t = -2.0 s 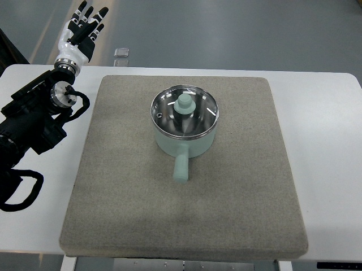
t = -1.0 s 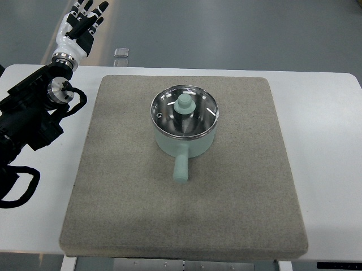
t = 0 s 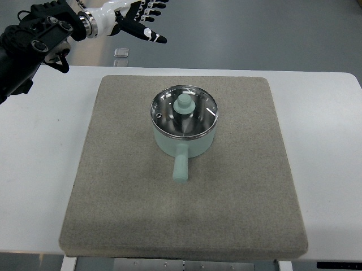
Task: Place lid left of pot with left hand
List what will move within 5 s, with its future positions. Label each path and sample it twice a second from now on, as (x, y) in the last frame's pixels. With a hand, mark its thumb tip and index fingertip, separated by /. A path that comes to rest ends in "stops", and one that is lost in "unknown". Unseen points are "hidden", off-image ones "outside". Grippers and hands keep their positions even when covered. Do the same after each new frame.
black and white robot hand: (166, 41)/(165, 6) (172, 64)/(189, 32) (178, 86)/(214, 58) (176, 94)/(218, 71) (173, 99)/(217, 82) (170, 103)/(215, 88) (168, 105)/(213, 92) (167, 107)/(212, 94) (169, 112)/(213, 100) (172, 111)/(212, 101) (174, 109)/(209, 101)

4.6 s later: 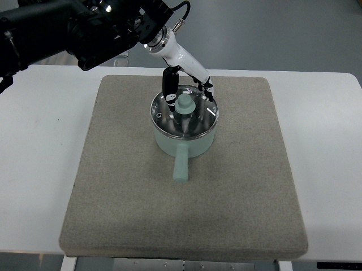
glass lid with mint green knob: (184, 112) (184, 112) (184, 112) (185, 112) (186, 111) (186, 110) (188, 108) (190, 103) (175, 86) (152, 72) (132, 70)
black and white robot hand: (173, 110)/(212, 100) (174, 108)/(209, 101) (176, 107)/(206, 101) (177, 105)/(203, 101) (179, 104)/(201, 100) (181, 102)/(199, 99) (183, 100)/(198, 97) (186, 95)/(201, 91) (170, 78)/(185, 73) (147, 64)/(161, 58) (127, 63)/(140, 56)

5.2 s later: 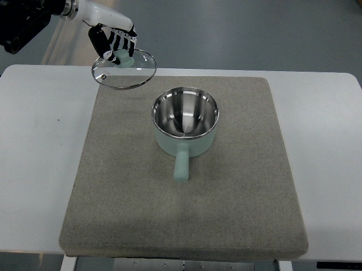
glass lid with mint green knob: (124, 69) (120, 82) (121, 94) (129, 99) (131, 100) stops
black and white robot hand: (118, 63)/(131, 55) (114, 78)/(125, 70) (116, 90)/(126, 82) (123, 95)/(134, 87) (126, 97)/(136, 88) (123, 102)/(145, 81) (121, 98)/(149, 65) (123, 70)/(139, 27) (125, 48)/(117, 2) (115, 37)/(99, 6) (106, 28)/(84, 8)

